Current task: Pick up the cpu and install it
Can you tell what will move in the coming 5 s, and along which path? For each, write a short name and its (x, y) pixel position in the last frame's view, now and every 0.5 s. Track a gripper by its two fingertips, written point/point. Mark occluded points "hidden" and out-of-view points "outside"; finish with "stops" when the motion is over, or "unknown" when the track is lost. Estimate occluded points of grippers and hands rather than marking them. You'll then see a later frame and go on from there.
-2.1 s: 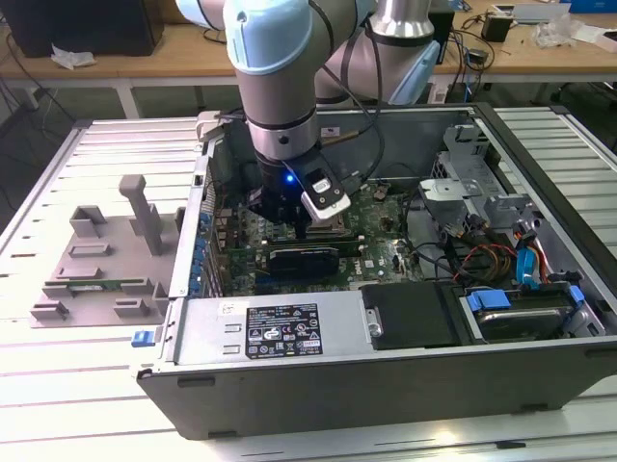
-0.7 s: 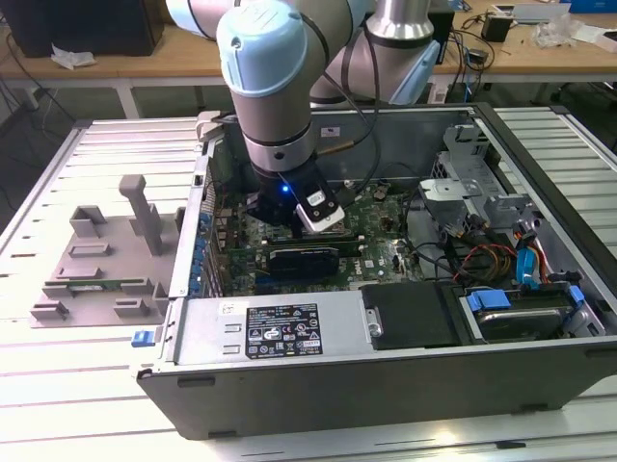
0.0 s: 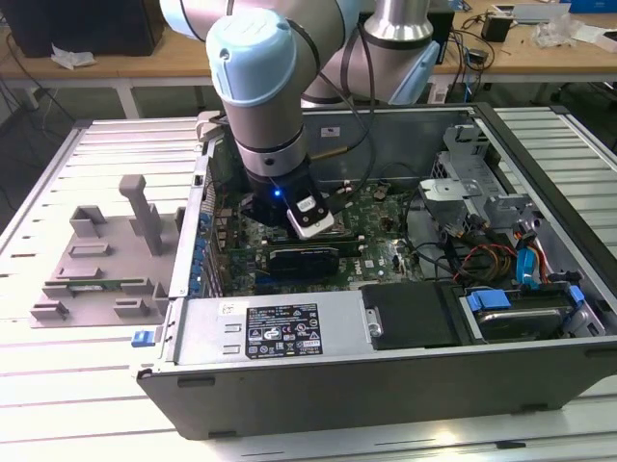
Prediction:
gripper: (294, 234)/(293, 234) (292, 231)/(291, 231) (292, 230)/(291, 230) (292, 221)/(291, 221) (293, 206)/(292, 206) (310, 206)/(310, 206) (312, 211)/(311, 211) (312, 219)/(311, 219) (311, 222)/(311, 222) (310, 225)/(310, 225) (303, 230)/(303, 230)

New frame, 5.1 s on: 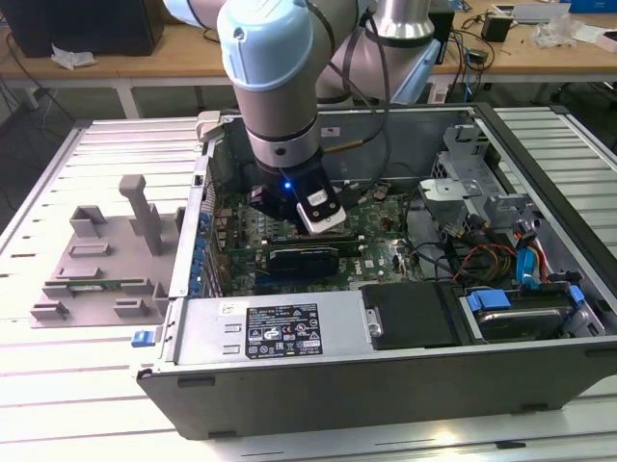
gripper: (302, 230)/(302, 230) (298, 231)/(298, 231) (297, 232)/(296, 232) (297, 233)/(296, 233) (295, 233)/(295, 233) (293, 233)/(293, 233) (293, 233)/(293, 233) (293, 234)/(292, 234) (293, 232)/(293, 232) (293, 227)/(292, 227) (293, 219)/(292, 219)

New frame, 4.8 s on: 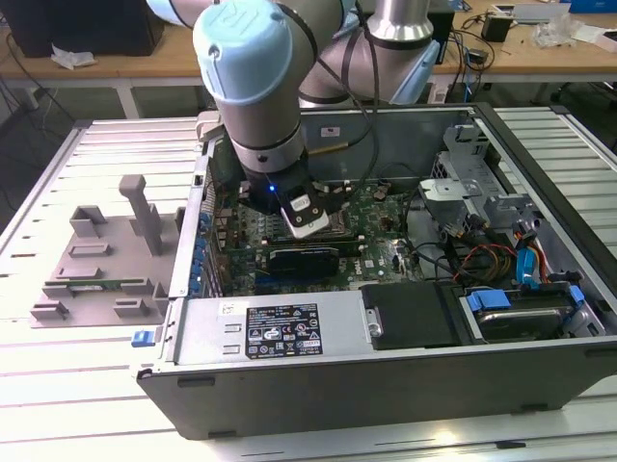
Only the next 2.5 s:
gripper: (293, 222)/(292, 222) (293, 219)/(293, 219) (300, 222)/(299, 222) (316, 218)/(316, 218) (319, 212)/(319, 212) (321, 207)/(320, 207)

